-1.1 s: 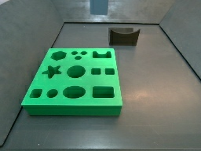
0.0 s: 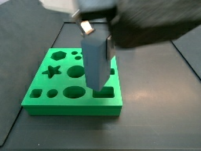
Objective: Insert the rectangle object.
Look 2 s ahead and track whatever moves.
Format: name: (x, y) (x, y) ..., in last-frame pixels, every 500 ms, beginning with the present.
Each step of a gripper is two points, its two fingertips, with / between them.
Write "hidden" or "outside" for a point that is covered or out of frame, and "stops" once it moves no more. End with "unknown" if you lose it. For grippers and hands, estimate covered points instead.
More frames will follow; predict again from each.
blue rectangular block: (96, 62) (97, 69) (98, 76) (100, 80) (102, 84)
robot gripper: (90, 51)/(109, 59) (93, 60)/(108, 69) (97, 69)/(106, 79) (99, 73)/(105, 83) (102, 76)/(104, 87)

